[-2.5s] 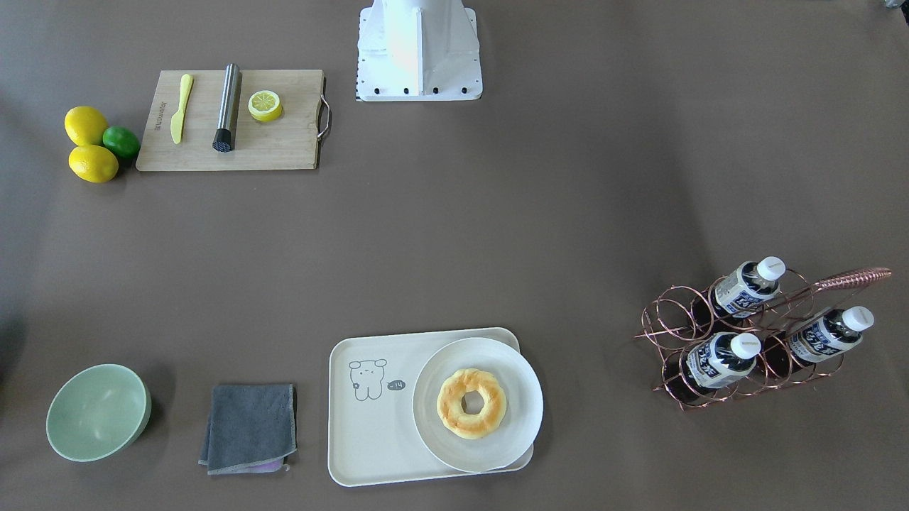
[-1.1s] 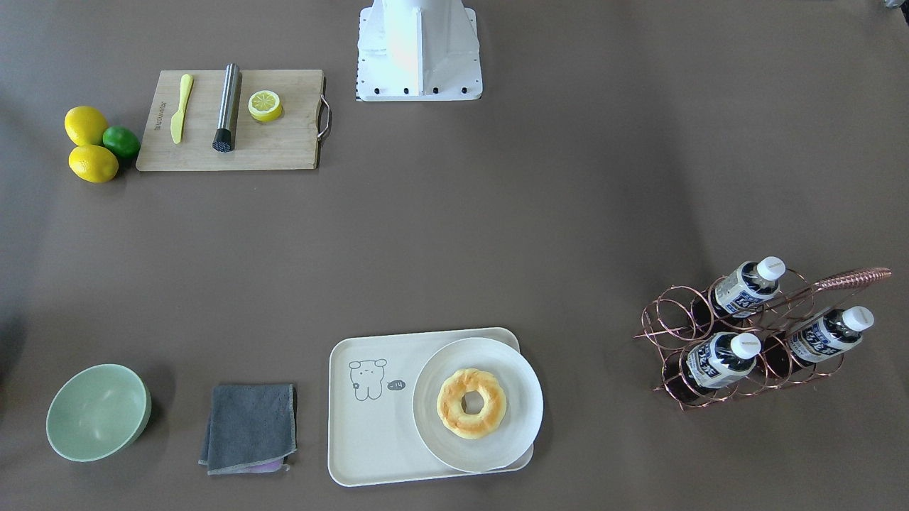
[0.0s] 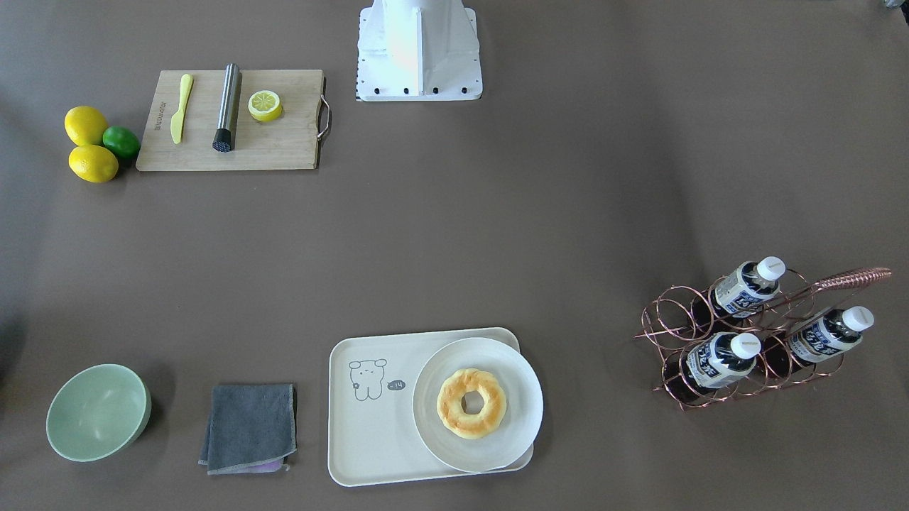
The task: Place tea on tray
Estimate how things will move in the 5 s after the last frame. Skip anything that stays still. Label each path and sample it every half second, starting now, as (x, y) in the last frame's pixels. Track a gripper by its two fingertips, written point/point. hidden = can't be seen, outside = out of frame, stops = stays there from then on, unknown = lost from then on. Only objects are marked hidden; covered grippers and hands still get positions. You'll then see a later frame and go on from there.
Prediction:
robot's left gripper: outside outside outside outside outside outside/(893, 218) (877, 243)/(817, 223) (850, 236)/(786, 220) (822, 218)/(758, 210) (817, 235)/(754, 231) (813, 260)/(757, 257)

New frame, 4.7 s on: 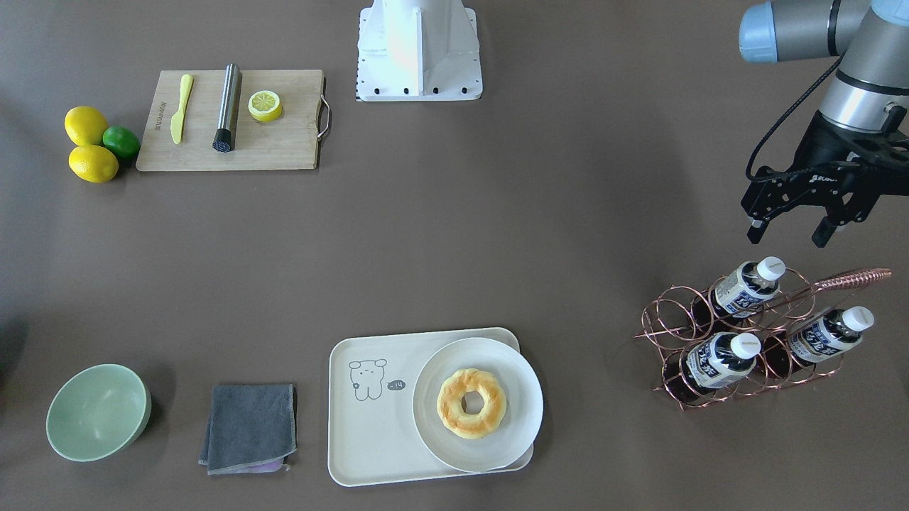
tea bottle with white cap: (736, 294) (736, 294) (736, 294) (736, 294) (736, 294) (736, 294) (745, 289) (755, 283) (728, 262) (692, 236) (656, 210)
robot's left gripper: (814, 244)/(754, 240) (811, 263)/(756, 260) (800, 267)/(753, 264) (793, 268)/(753, 265) (783, 271)/(748, 268) (781, 275)/(747, 272) (780, 275)/(757, 273) (798, 267)/(774, 265) (859, 232)/(830, 230) (854, 198)/(824, 195) (727, 175)/(700, 169)

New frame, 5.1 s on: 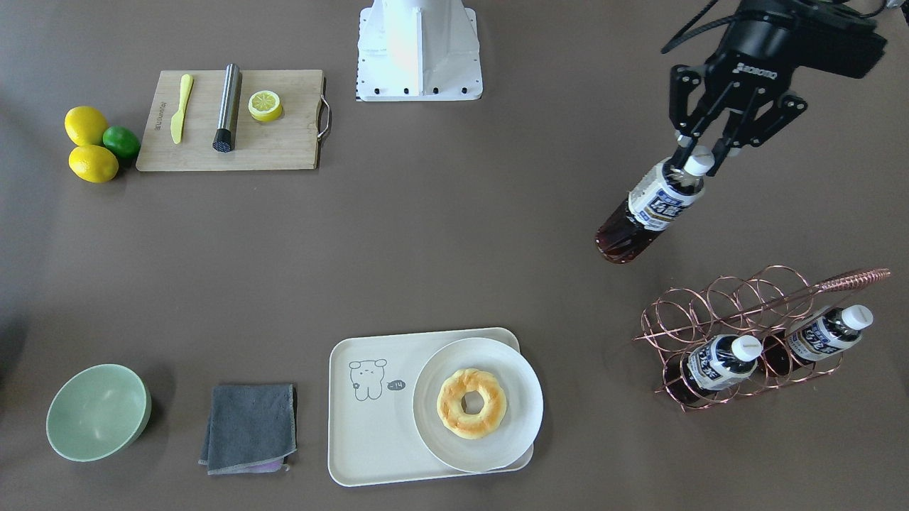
tea bottle with white cap: (652, 207) (551, 198) (449, 189) (416, 189) (414, 196) stops
robot's left gripper: (709, 173)/(682, 167) (535, 154)/(508, 149) (441, 152)/(418, 148) (421, 156)/(399, 151) (421, 169)/(401, 164) (426, 171)/(399, 165) (440, 164)/(384, 150) (476, 191)/(414, 173) (643, 243)/(570, 222) outside/(817, 242) outside

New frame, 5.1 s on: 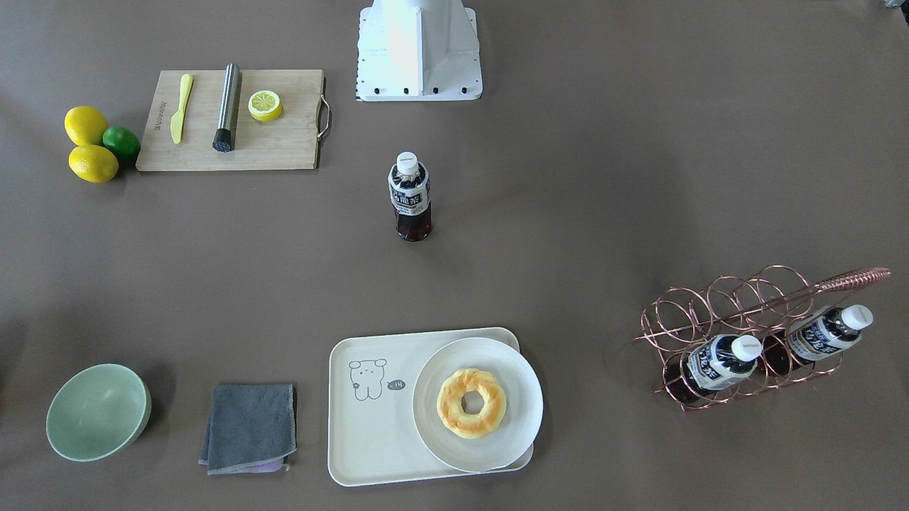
tea bottle with white cap: (411, 199) (411, 199) (411, 199) (411, 199) (411, 199) (411, 199) (411, 199) (411, 199) (410, 199) (395, 217) (379, 236)
robot's right gripper: outside (142, 270)/(72, 275) (286, 226)/(217, 235) (385, 153)/(318, 161) (421, 137)/(360, 144) (434, 155)/(375, 162) (434, 169)/(380, 175) (423, 164)/(382, 168) (422, 165)/(384, 169) (413, 168)/(393, 170) (397, 177)/(375, 179)

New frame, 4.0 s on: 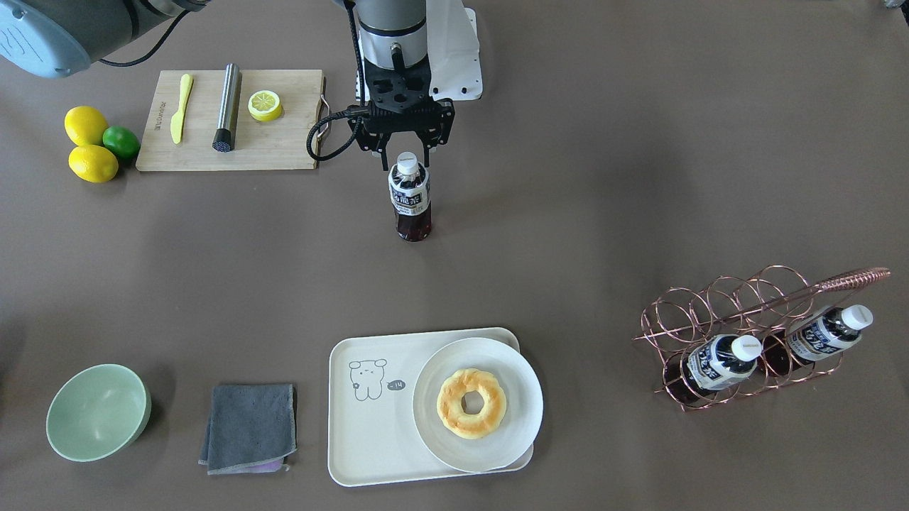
tea bottle with white cap: (411, 199) (395, 217) (379, 236) (365, 258) (366, 329) (368, 401) (364, 404) (360, 403) stops
robot's right gripper: (422, 165)/(384, 169) (413, 168)/(393, 170) (398, 177)/(375, 178) (360, 226)/(334, 228) (381, 349)/(353, 350) (365, 386)/(336, 387) (353, 388)/(326, 389) (350, 392)/(324, 393) (353, 392)/(327, 394) (362, 388)/(319, 392) (380, 377)/(300, 382)

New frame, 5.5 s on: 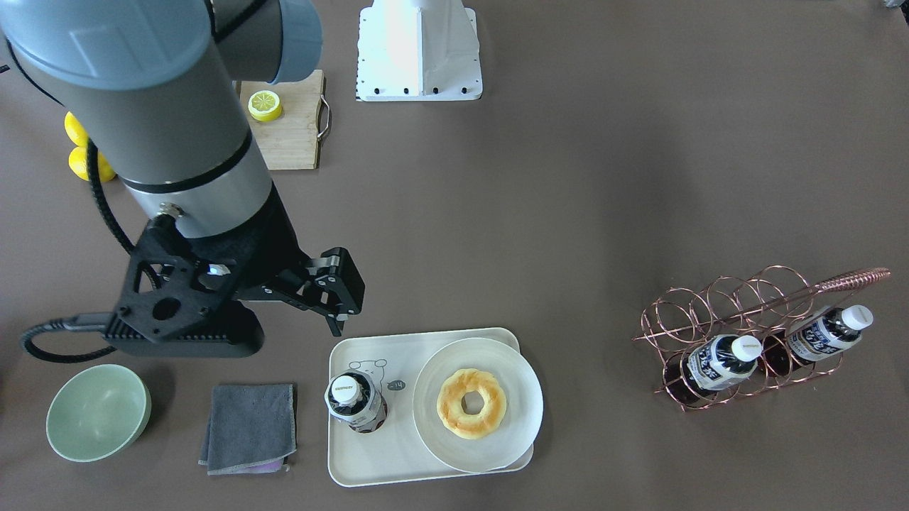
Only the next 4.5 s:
robot's right gripper: (334, 331)/(241, 331) (97, 269)/outside outside outside outside outside stops

